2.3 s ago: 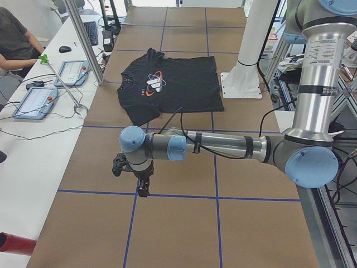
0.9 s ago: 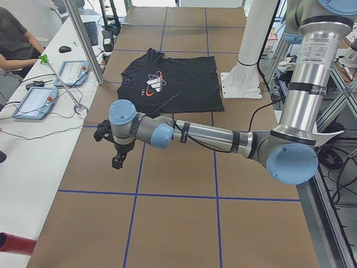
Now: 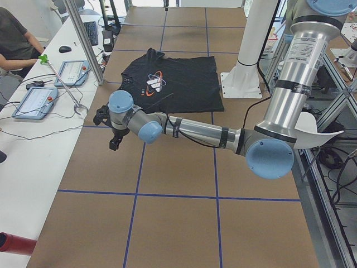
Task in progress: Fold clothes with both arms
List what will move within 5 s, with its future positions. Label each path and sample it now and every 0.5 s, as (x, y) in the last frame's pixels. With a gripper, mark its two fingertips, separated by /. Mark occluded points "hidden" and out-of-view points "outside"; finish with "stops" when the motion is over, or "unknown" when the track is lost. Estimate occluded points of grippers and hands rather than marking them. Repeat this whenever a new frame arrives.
robot's left gripper: (117, 147)/(126, 132) (123, 141)/(129, 126) (125, 133)/(130, 118) (125, 128)/(129, 113) stops
robot's right gripper: (168, 11)/(166, 7) (158, 17)/(157, 14) (150, 31)/(149, 27) (150, 44)/(149, 40) (152, 48)/(151, 44) (152, 49)/(151, 47) (152, 50)/(151, 48) (150, 49)/(150, 49) (147, 46)/(147, 46) (147, 59)/(147, 59) (144, 70)/(144, 70)

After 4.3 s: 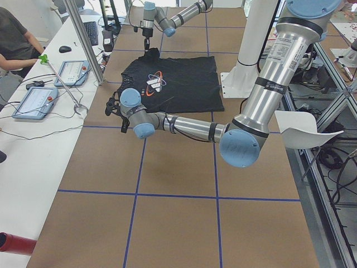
robot's right gripper: (147, 54)/(147, 54) (144, 68)/(144, 68) (143, 71)/(143, 70) (139, 67)/(139, 63) (136, 55)/(136, 51) (142, 56)/(141, 53) (146, 60)/(145, 57) (147, 62)/(146, 59) (148, 64)/(148, 61) stops

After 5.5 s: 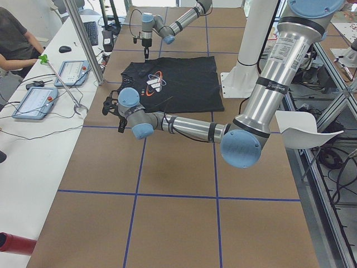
robot's right gripper: (147, 62)/(147, 62) (146, 59)/(146, 59) (147, 61)/(147, 60) (147, 61)/(147, 61) (148, 61)/(147, 60) (147, 61)/(147, 60) (152, 64)/(152, 64) (157, 68)/(157, 68) (161, 70)/(159, 69) (160, 66)/(158, 64) (154, 61)/(154, 59)

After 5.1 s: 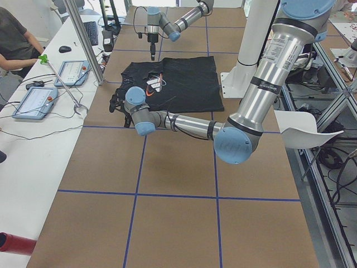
robot's left gripper: (127, 123)/(130, 109) (130, 123)/(133, 109) (130, 124)/(133, 112) (131, 124)/(133, 113) (133, 126)/(136, 115) (135, 126)/(137, 117) (135, 127)/(137, 118) (135, 128)/(137, 119) (136, 126)/(137, 121) (136, 123)/(136, 122) (137, 118)/(137, 117)

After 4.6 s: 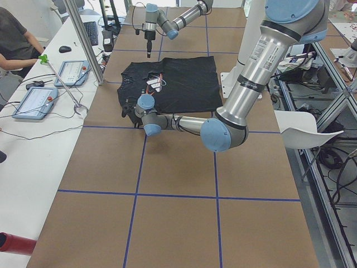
robot's left gripper: (136, 122)/(136, 122) (137, 115)/(137, 115) (137, 101)/(137, 101) (141, 88)/(141, 88) (147, 83)/(147, 83) (145, 85)/(145, 84) (142, 85)/(142, 85) (140, 84)/(140, 83) (140, 86)/(140, 78) (141, 84)/(141, 71) (148, 89)/(148, 75)
robot's right gripper: (149, 57)/(149, 55) (149, 57)/(149, 55) (149, 57)/(149, 55) (149, 57)/(149, 55) (148, 56)/(148, 54) (148, 55)/(148, 53) (147, 55)/(148, 53) (147, 55)/(148, 53) (147, 55)/(148, 53) (149, 51)/(150, 50) (158, 45)/(160, 43)

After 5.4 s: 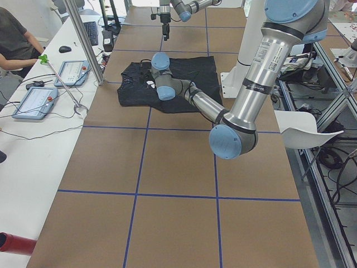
robot's left gripper: (157, 92)/(157, 78) (169, 100)/(168, 85) (172, 100)/(171, 85) stops
robot's right gripper: (167, 41)/(169, 39) (179, 39)/(181, 37) (195, 47)/(196, 44) (210, 51)/(209, 48) (215, 56)/(214, 52) (214, 57)/(213, 54) stops

